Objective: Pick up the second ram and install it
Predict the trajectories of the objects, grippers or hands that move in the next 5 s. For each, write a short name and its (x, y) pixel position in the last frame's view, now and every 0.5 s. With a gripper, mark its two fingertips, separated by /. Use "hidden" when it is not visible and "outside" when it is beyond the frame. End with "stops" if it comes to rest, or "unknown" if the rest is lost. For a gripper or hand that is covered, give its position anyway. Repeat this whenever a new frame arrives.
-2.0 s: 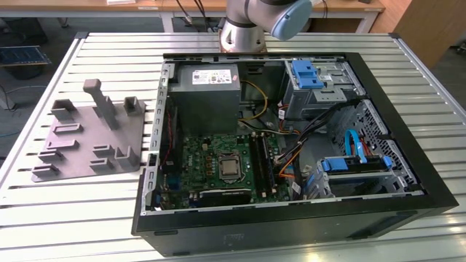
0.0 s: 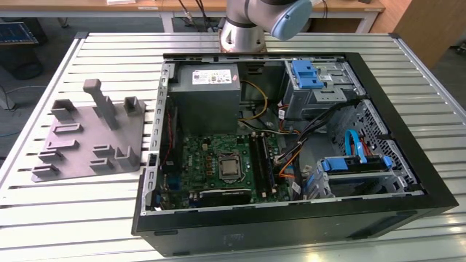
blue RAM stick: (7, 33) (8, 34) (12, 34) (18, 35) (29, 36) (44, 39) (60, 42) (75, 48) (90, 53) (107, 58) (124, 63)
gripper: outside outside outside (17, 44)/(16, 46) (35, 44)/(34, 46) (53, 45)/(52, 47) (68, 50)/(67, 52) (82, 55)/(81, 57) (95, 60)/(95, 62) (114, 66)/(114, 68) (129, 71)/(129, 73)

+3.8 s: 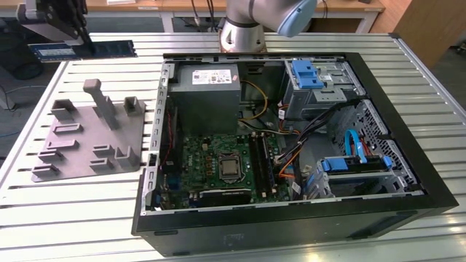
blue RAM stick: (84, 51) (101, 56) (117, 61) (134, 66) (151, 71) (165, 75) (179, 80) (190, 84) (199, 88) (208, 93) (215, 98)
gripper: (90, 58)/(90, 60) (109, 65)/(108, 66) (123, 69)/(123, 71) (139, 73)/(139, 75) (155, 77)/(155, 79) (169, 81)/(169, 83) (183, 85)/(183, 87) (193, 89)/(193, 91) (201, 93)/(201, 95) (209, 97)/(210, 99) (216, 101)/(217, 103)

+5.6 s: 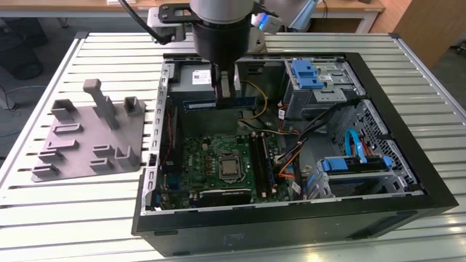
blue RAM stick: (221, 104) (223, 110) (226, 117) (229, 124) (232, 129) (236, 132) (239, 135) (243, 138) (246, 141) stops
gripper: (222, 107)/(222, 109) (225, 113)/(225, 115) (227, 120)/(227, 122) (230, 127)/(230, 129) (234, 132)/(234, 134) (237, 136)/(237, 138) (238, 140)/(238, 142) (243, 143)/(244, 145) stops

